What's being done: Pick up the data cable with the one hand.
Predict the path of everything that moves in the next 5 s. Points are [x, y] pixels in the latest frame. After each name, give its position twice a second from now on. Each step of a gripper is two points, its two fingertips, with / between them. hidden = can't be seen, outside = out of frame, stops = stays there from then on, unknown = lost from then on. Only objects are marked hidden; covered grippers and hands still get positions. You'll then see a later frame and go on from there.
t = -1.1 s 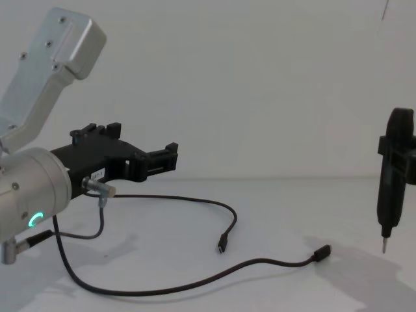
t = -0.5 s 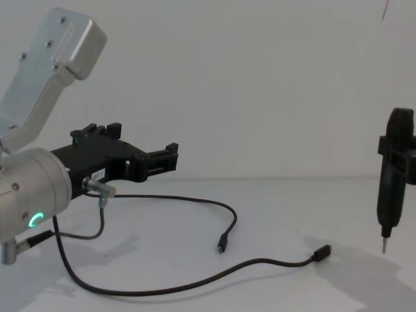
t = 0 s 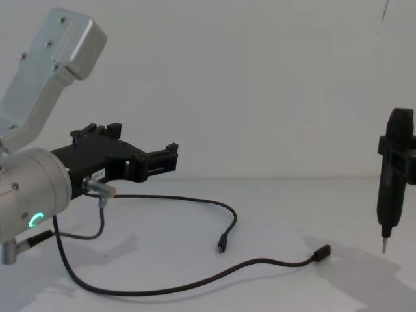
black data cable: [177, 256] [177, 256] [177, 256] [177, 256] [177, 256] [177, 256] [177, 256] [177, 256] [177, 256] [176, 255] [178, 241]
black test pen: [393, 174] [393, 174] [393, 174] [393, 174] [393, 174] [393, 174] [393, 174] [393, 174] [393, 174] [394, 160] [391, 104]
left gripper: [175, 157]/[118, 131] [179, 160]/[124, 133] [193, 177]/[143, 151] [219, 207]/[173, 180] [246, 238]/[202, 211] [266, 260]/[223, 234] [278, 271]/[239, 247] [278, 271]/[248, 253] [266, 267]/[257, 260] [263, 261]/[258, 256] [268, 229]/[264, 225]
right gripper: [394, 156]/[382, 145] [394, 156]/[382, 145] [394, 156]/[382, 145] [394, 156]/[382, 145] [394, 156]/[382, 145] [394, 156]/[382, 145] [394, 156]/[382, 145] [394, 156]/[382, 145] [394, 156]/[382, 145] [395, 142]/[383, 132] [393, 83]/[382, 74]

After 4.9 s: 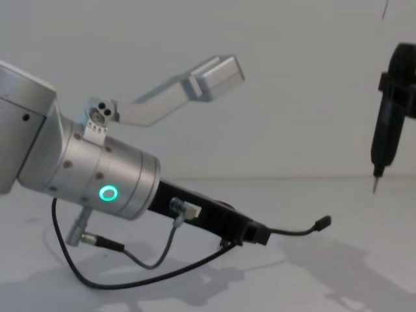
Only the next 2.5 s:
black data cable: [177, 244] [181, 228] [184, 222] stops
black test pen: [392, 111] [385, 74] [380, 77] [378, 83] [380, 89] [380, 92]
left gripper: [267, 236]/[263, 231] [272, 203]/[268, 198] [276, 192]/[272, 187] [276, 189]/[272, 183] stops
right gripper: [395, 91]/[383, 82] [389, 51]/[378, 43] [385, 54]/[374, 47] [384, 59]/[372, 52] [385, 66]/[373, 59] [385, 69]/[372, 62]

